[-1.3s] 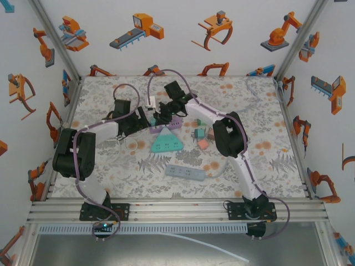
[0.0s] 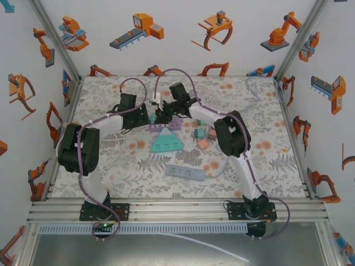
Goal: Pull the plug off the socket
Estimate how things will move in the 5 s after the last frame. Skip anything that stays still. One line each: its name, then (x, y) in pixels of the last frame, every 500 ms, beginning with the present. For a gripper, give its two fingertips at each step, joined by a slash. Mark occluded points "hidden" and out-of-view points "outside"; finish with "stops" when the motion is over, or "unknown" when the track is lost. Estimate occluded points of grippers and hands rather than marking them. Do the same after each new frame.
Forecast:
teal plug: (154, 120) (155, 120) (152, 105) (163, 95) (197, 99) (213, 136) (213, 146) stops
robot's left gripper: (136, 118)/(148, 116) (137, 118)/(148, 116) (138, 118)/(149, 116) (138, 124)/(151, 122) (139, 117)/(154, 120) (152, 129)/(164, 142) (152, 131)/(165, 143) (149, 130)/(163, 142) (146, 128)/(161, 140) (115, 125)/(136, 129) (86, 134)/(107, 129)
robot's right gripper: (150, 118)/(151, 113) (151, 118)/(152, 113) (150, 105)/(151, 100) (161, 92)/(164, 88) (197, 93)/(203, 94) (213, 125)/(219, 127) (212, 135)/(217, 137) (209, 136)/(218, 138) (216, 123)/(228, 125) (243, 118)/(260, 123) (249, 125)/(268, 130)

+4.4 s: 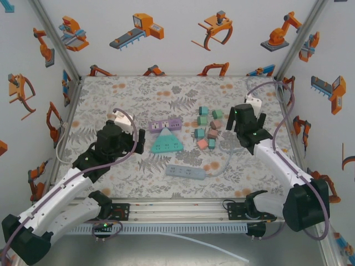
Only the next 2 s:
robot's left gripper: (123, 124)/(144, 131) (89, 131)/(110, 128) (91, 132)/(110, 127) (97, 127)/(115, 124) (97, 126)/(115, 123)
robot's right gripper: (237, 114)/(254, 119) (250, 124)/(269, 130) (245, 125)/(264, 130) stops

